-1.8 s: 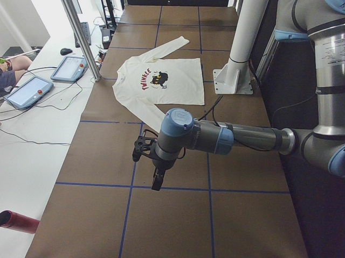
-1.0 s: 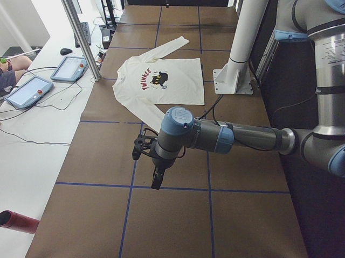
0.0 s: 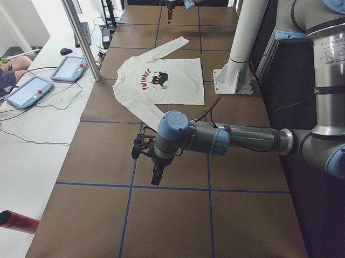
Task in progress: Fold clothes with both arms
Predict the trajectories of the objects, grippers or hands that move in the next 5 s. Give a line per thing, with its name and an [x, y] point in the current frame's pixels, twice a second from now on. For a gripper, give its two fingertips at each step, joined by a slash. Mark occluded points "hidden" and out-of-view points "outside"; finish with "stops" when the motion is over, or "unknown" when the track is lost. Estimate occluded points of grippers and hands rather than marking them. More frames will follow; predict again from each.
robot's left gripper: [153, 179]/[158, 159] [153, 179]/[158, 159] [152, 180]/[158, 160] [152, 180]/[158, 160] [152, 180]/[158, 160] [152, 179]/[158, 159] [150, 177]/[156, 158] [147, 174]/[153, 154] stops
robot's right gripper: [174, 27]/[174, 23] [179, 33]/[179, 29] [183, 40]/[183, 34] [184, 41]/[184, 36] [184, 41]/[184, 38] [183, 39]/[183, 39] [176, 35]/[176, 35] [158, 35]/[158, 35] [145, 46]/[145, 46] [145, 73]/[145, 73] [153, 84]/[153, 83]

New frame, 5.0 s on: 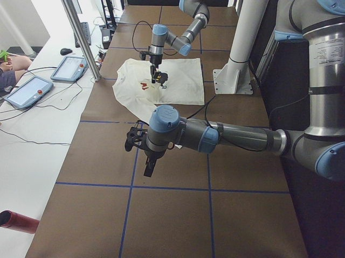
robot's left gripper: [148, 173]/[153, 154] [147, 169]/[154, 150] [154, 150]/[155, 134] [172, 138]/[168, 125] [183, 139]/[177, 128] [188, 144]/[182, 133] [189, 145]/[183, 135] [188, 144]/[184, 138] [186, 139]/[185, 138] [186, 133]/[185, 133] [170, 118]/[170, 118]
robot's right gripper: [153, 84]/[153, 83] [154, 85]/[152, 80] [148, 70]/[148, 63] [146, 50]/[146, 44] [146, 40]/[145, 34] [145, 39]/[145, 33] [145, 39]/[145, 33] [145, 38]/[145, 33] [146, 38]/[145, 33] [147, 37]/[147, 32] [153, 34]/[153, 29]

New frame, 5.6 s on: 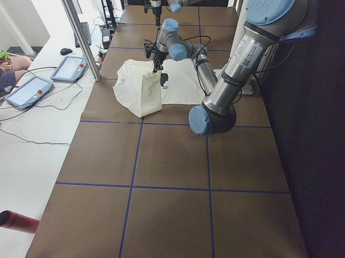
robot's left gripper: [154, 72]/[154, 72] [150, 49]/[150, 48] [155, 54]/[155, 54] [163, 56]/[161, 49] [167, 68]/[166, 59] [170, 81]/[171, 72] [173, 89]/[175, 80] [173, 88]/[176, 79] [173, 88]/[175, 79] [173, 88]/[176, 79] [181, 96]/[180, 86]
robot's right gripper: [159, 30]/[159, 25] [159, 30]/[159, 24] [159, 30]/[159, 24] [159, 30]/[159, 25] [163, 35]/[164, 30] [175, 48]/[176, 43] [192, 60]/[193, 54] [197, 60]/[197, 55] [198, 60]/[198, 57] [198, 59]/[198, 58] [198, 57]/[198, 57]

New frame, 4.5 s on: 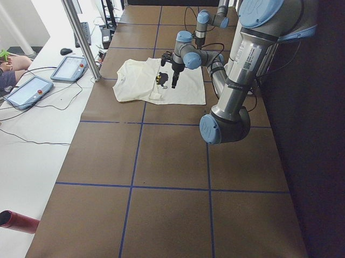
cream long-sleeve printed shirt: [158, 81] [159, 81] [159, 81] [159, 80] [160, 80] [160, 80] [160, 80] [165, 79] [170, 77] [172, 77] [166, 78]
robot's left gripper: [173, 88]/[176, 79] [181, 96]/[180, 86] [200, 102]/[197, 93] [204, 106]/[201, 98] [204, 107]/[201, 101] [203, 104]/[203, 103] [203, 100]/[203, 99] [209, 90]/[209, 90] [219, 83]/[218, 82] [209, 80]/[209, 80] [187, 81]/[186, 81]
robot's right gripper: [198, 59]/[198, 58] [198, 57]/[198, 57] [198, 56]/[198, 56] [198, 55]/[198, 55] [198, 55]/[198, 55] [197, 54]/[197, 54] [196, 51]/[196, 51] [203, 43]/[203, 43] [211, 39]/[211, 39] [200, 40]/[200, 40] [178, 41]/[178, 41]

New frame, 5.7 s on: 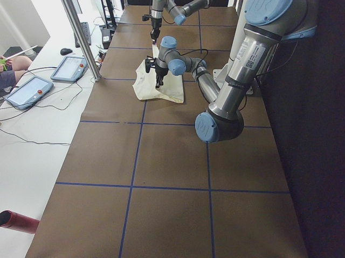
cream long-sleeve printed shirt: [158, 80] [157, 79] [157, 79] [157, 79] [157, 80] [157, 80] [157, 80] [157, 80] [157, 80] [163, 77] [177, 71]
robot's left gripper: [157, 88]/[157, 87] [144, 92]/[144, 92] [142, 92]/[142, 92] [142, 93]/[142, 90] [145, 91]/[144, 81] [151, 85]/[149, 75] [152, 84]/[150, 74] [152, 83]/[151, 72] stops
robot's right gripper: [154, 44]/[154, 44] [146, 45]/[146, 45] [143, 48]/[144, 47] [144, 49]/[145, 49] [149, 51]/[152, 47] [166, 54]/[168, 50] [172, 59]/[173, 55] [174, 58]/[174, 56] [175, 57]/[175, 57] [184, 54]/[184, 54] [208, 54]/[208, 54]

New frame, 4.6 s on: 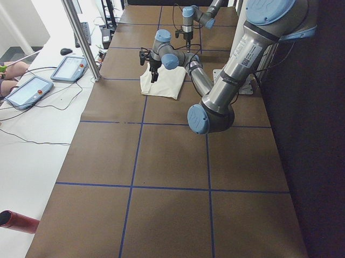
cream long-sleeve printed shirt: [164, 76] [181, 69] [187, 66] [188, 66] [188, 66] [188, 66] [188, 66] [184, 68] [176, 72] [168, 75] [164, 77]
robot's left gripper: [152, 83]/[151, 72] [152, 82]/[151, 71] [158, 81]/[157, 71] [182, 84]/[177, 75] [187, 89]/[182, 82] [185, 91]/[180, 84] [182, 90]/[180, 87] [176, 89]/[175, 88] [158, 91]/[158, 90] [138, 88]/[138, 88] [127, 87]/[127, 87]
robot's right gripper: [189, 54]/[189, 54] [214, 53]/[214, 53] [217, 54]/[217, 52] [193, 45]/[194, 43] [182, 44]/[184, 42] stops

